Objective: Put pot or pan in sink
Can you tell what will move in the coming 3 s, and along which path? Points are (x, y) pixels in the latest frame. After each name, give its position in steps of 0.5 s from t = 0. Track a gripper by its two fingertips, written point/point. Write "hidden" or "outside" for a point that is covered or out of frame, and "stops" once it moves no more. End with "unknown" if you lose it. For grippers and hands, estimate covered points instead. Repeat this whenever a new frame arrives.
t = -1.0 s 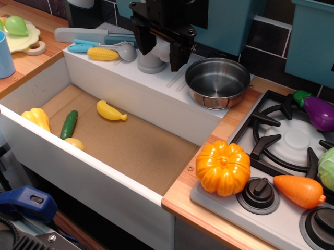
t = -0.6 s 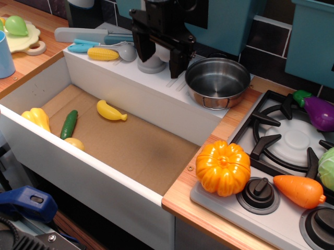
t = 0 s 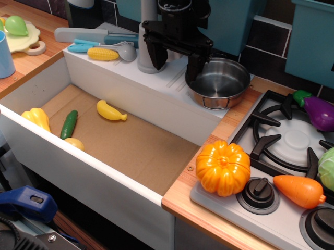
stainless steel pot: (217, 82) (217, 82) (217, 82) (217, 86) (214, 88) (181, 99) (148, 109)
black robot gripper: (159, 69)/(192, 81) (173, 76)/(205, 85) (178, 88)/(208, 95) (182, 88)/(193, 91) (180, 82)/(186, 84) (146, 92)/(152, 94) (112, 102)/(118, 104)

